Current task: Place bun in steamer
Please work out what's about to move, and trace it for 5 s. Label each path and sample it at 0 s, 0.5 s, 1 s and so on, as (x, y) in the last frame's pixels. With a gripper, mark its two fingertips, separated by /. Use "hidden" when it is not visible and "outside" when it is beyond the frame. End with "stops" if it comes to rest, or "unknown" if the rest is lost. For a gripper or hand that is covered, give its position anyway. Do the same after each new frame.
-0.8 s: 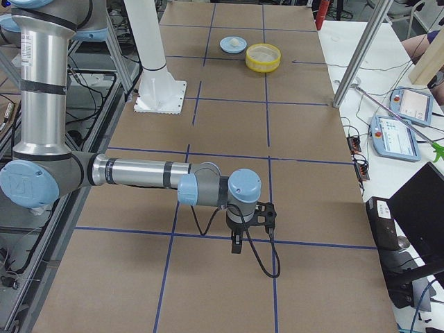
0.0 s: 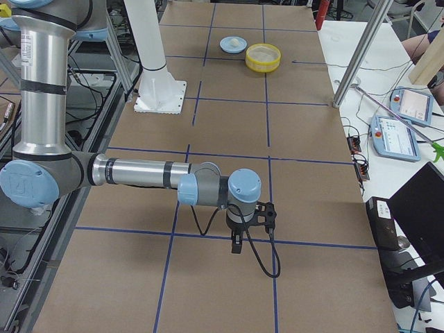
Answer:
white bun: (234, 42) (234, 42) (234, 42) (234, 42) (234, 42) (234, 42) (234, 42) (234, 42) (238, 43) (248, 45) (257, 47)
right gripper: outside outside outside outside (236, 41)/(236, 37) (233, 44)/(233, 40) (233, 44)/(233, 41) (233, 44)/(233, 41) (237, 45)/(237, 42) (247, 47)/(247, 44) (256, 49)/(256, 46)

